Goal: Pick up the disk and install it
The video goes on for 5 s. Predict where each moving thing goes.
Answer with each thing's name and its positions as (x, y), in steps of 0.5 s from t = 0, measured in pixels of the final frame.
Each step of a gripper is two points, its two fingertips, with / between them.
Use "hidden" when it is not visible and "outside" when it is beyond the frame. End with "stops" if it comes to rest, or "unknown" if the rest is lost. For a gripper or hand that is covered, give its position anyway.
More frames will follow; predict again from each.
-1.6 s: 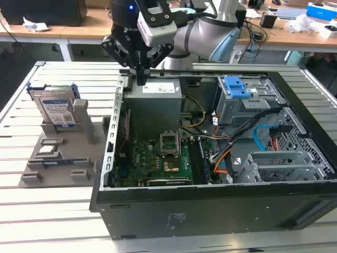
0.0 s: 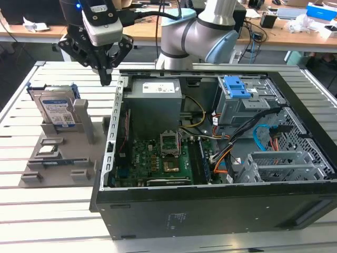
black robot gripper: (104, 85)/(108, 85) (91, 85)/(95, 85) (78, 85)/(82, 84) (69, 85)/(74, 85) (61, 85)/(65, 85) (53, 85)/(58, 85) (46, 85)/(50, 85) (38, 85)/(42, 84) (31, 85)/(35, 84) (22, 85)/(26, 85) (14, 86)/(18, 85)

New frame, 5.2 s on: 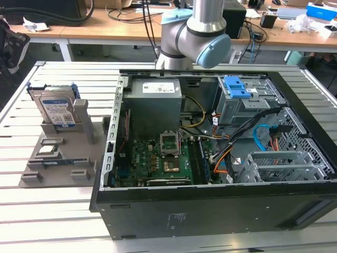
black robot gripper: (12, 86)/(16, 85) (4, 86)/(8, 85) (0, 85)/(3, 85) outside outside outside outside outside outside outside outside

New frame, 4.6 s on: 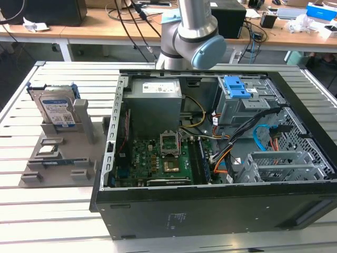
black robot gripper: outside outside outside outside outside outside outside outside (3, 85)/(7, 85) (9, 85)/(13, 85) (20, 85)/(23, 85)

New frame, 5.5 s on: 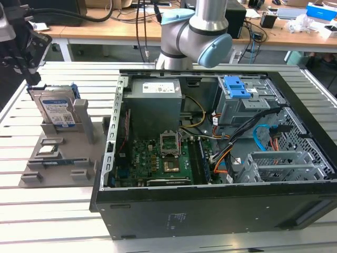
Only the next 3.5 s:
black robot gripper: (32, 85)/(36, 84) (45, 85)/(49, 85) (53, 85)/(57, 85) (54, 84)/(58, 84) (55, 83)/(60, 83) (42, 81)/(46, 80) (30, 80)/(34, 79) (18, 79)/(23, 78)

